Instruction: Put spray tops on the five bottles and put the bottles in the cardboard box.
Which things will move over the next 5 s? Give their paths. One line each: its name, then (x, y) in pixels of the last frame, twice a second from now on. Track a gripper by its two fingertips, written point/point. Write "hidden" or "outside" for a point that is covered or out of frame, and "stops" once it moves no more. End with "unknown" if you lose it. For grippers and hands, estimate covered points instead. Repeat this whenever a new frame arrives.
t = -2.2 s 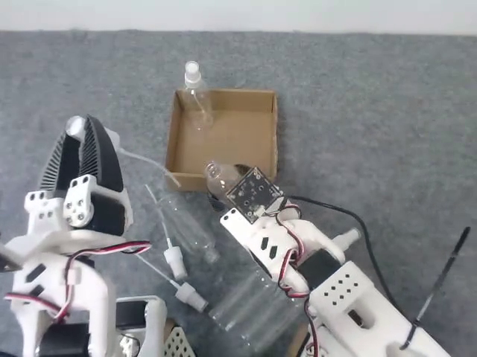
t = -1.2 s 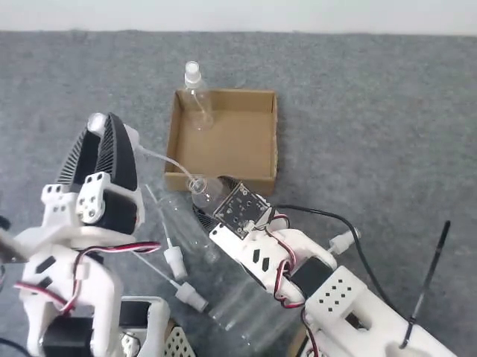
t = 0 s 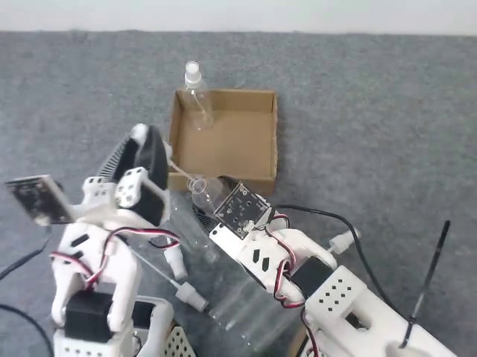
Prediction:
white spray top with tube: (157, 149) (176, 156) (184, 172) (185, 173) (185, 173) (191, 170) (195, 170) (192, 175) (189, 179) (190, 180) (189, 183)
left gripper: (134, 132)/(153, 125) (156, 138)/(175, 134) (162, 137)/(190, 134) (136, 132)/(154, 127) (99, 136)/(117, 129) (135, 144)/(151, 141) (148, 145)/(164, 144) (129, 138)/(145, 135) (131, 136)/(144, 133) (154, 151)/(165, 151) (163, 160)/(174, 161)

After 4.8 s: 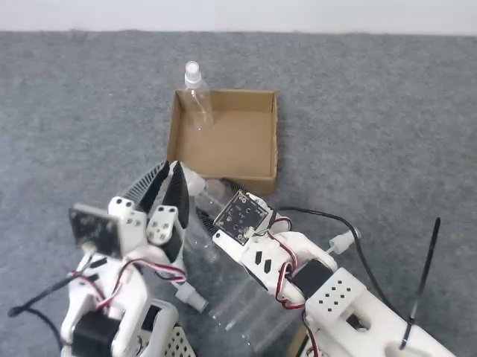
white spray top with tube: (191, 181) (186, 187) (181, 192) (180, 198) (195, 205) (207, 209) (213, 208) (220, 201) (219, 200) (206, 172) (181, 139)
clear plastic bottle: (218, 202) (214, 208) (210, 214) (208, 219) (212, 223) (217, 223) (221, 220) (227, 213) (227, 213) (215, 186) (193, 155)
left gripper: (167, 161)/(178, 161) (156, 159)/(167, 159) (146, 157)/(156, 157) (141, 156)/(150, 156) (158, 158)/(168, 159) (174, 162)/(184, 164) (165, 164)/(176, 166) (104, 157)/(116, 155) (87, 172)/(96, 168) (92, 177)/(100, 174) (92, 178)/(101, 175)
right gripper: (196, 208)/(222, 179) (191, 213)/(217, 183) (186, 218)/(212, 186) (182, 223)/(208, 189) (185, 224)/(210, 192) (190, 225)/(215, 193) (198, 221)/(224, 192) (204, 215)/(230, 186) (203, 215)/(230, 186) (185, 184)/(212, 153) (163, 153)/(192, 123)

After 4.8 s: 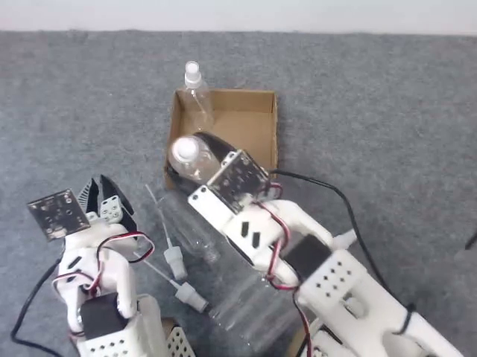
white spray top with tube: (186, 151) (174, 121) (172, 111) (176, 108) (180, 104) (184, 101) (185, 100) (188, 99) (196, 99) (196, 101) (196, 103)
clear plastic bottle: (198, 166) (186, 138) (184, 131) (187, 130) (189, 129) (192, 129) (192, 128) (193, 127) (198, 127) (199, 129) (200, 132)
right gripper: (168, 167)/(195, 133) (157, 133)/(186, 107) (159, 123)/(188, 102) (161, 121)/(192, 103) (164, 119)/(197, 104) (166, 118)/(201, 106) (167, 118)/(201, 105) (171, 117)/(204, 106) (177, 121)/(212, 112) (178, 125)/(214, 115) (180, 129)/(217, 119)

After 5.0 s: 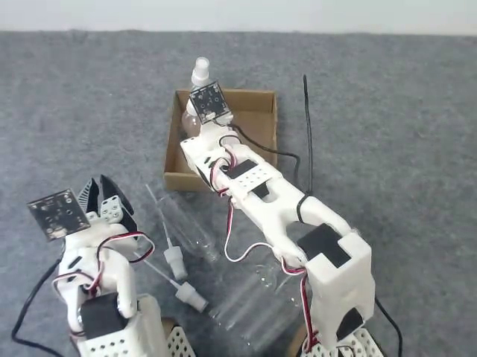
left gripper: (92, 178)/(101, 175) (92, 178)/(101, 175) (92, 178)/(101, 175) (88, 179)/(97, 176) (78, 182)/(87, 178) (71, 184)/(80, 180) stops
right gripper: (180, 129)/(217, 119) (183, 134)/(219, 123) (188, 141)/(223, 129) (196, 151)/(230, 137) (200, 169)/(232, 152) (196, 202)/(228, 179) (188, 237)/(218, 211) (182, 243)/(211, 217) (180, 242)/(207, 218) (179, 240)/(203, 219) (187, 240)/(211, 219)

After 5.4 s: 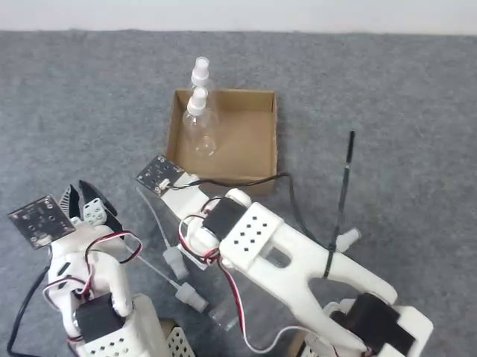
clear plastic bottle: hidden hidden hidden (304, 204) (326, 196) (341, 196) (345, 202) (335, 209) (336, 212) stops
right gripper: (195, 240)/(219, 219) (217, 237)/(243, 216) (247, 218)/(277, 203) (293, 194)/(322, 208) (320, 182)/(340, 207) (339, 181)/(349, 210) (345, 185)/(352, 216) (336, 190)/(348, 222) (340, 190)/(360, 223) (343, 193)/(372, 219) (344, 202)/(373, 211)

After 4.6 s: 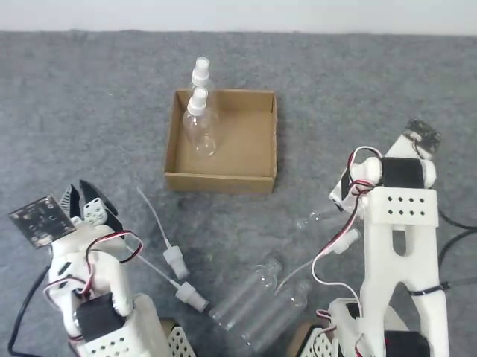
clear plastic bottle: (336, 213) (336, 213) (336, 213) (336, 213) (336, 213) (336, 213) (336, 213) (336, 213) (335, 213) (336, 205) (347, 192)
right gripper: (344, 193)/(374, 219) (344, 204)/(373, 209) (344, 215)/(372, 200) (344, 224)/(365, 193) (344, 229)/(351, 192) (336, 230)/(339, 192) (333, 231)/(335, 192) (334, 231)/(332, 193) (336, 228)/(332, 197) (336, 220)/(336, 190) (341, 208)/(351, 181)

